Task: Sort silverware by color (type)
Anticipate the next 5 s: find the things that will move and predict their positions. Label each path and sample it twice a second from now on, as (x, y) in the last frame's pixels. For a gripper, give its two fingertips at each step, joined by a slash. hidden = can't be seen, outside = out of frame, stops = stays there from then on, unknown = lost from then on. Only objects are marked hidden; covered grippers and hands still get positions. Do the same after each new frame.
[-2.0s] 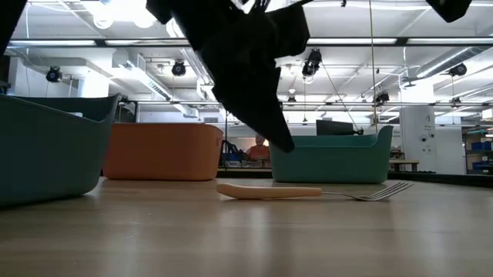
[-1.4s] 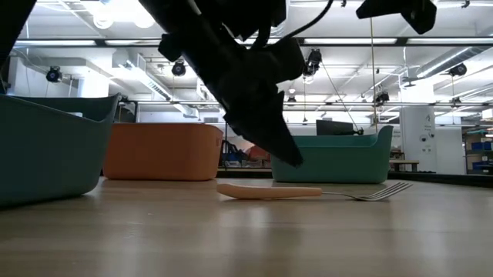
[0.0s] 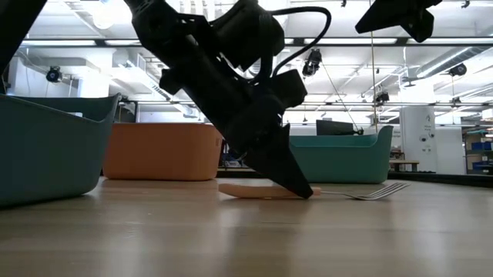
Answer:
fork with orange handle: (308, 192) (305, 187) (299, 150) (297, 102) hidden hidden hidden hidden hidden hidden hidden
robot's left gripper: (301, 195)/(306, 197) (301, 198)/(302, 198) (306, 151)/(307, 150) (287, 70)/(288, 68) outside outside outside outside outside outside outside
robot's right gripper: (357, 32)/(357, 32) (355, 34)/(355, 34) (355, 34)/(355, 34) (359, 20)/(359, 20) stops

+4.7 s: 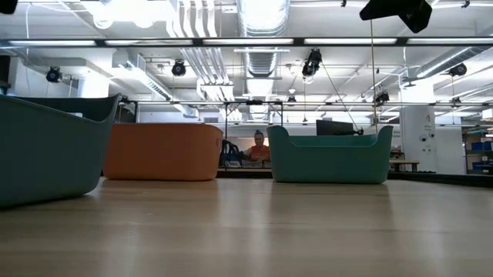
robot's right gripper: (361, 19)/(361, 19) (358, 23)/(358, 23) (348, 42)/(348, 42) (346, 47)/(346, 47) stops

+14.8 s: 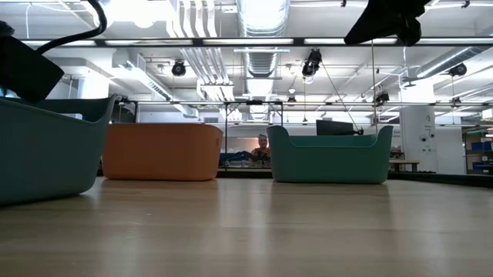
robot's right gripper: (346, 44)/(346, 44) (347, 45)/(347, 45) (347, 45)/(347, 45) (347, 45)/(347, 45) (347, 45)/(347, 45) (346, 32)/(346, 32) (344, 23)/(344, 23) (343, 24)/(343, 24) stops

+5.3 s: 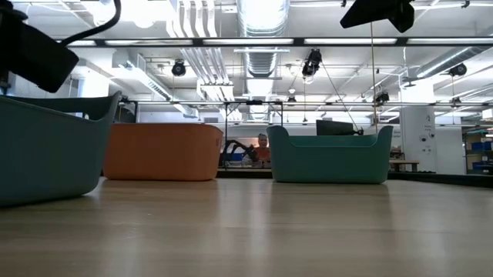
robot's right gripper: (342, 27)/(342, 27) (342, 27)/(342, 27) (342, 27)/(342, 27) (342, 27)/(342, 27) (338, 38)/(338, 38) stops

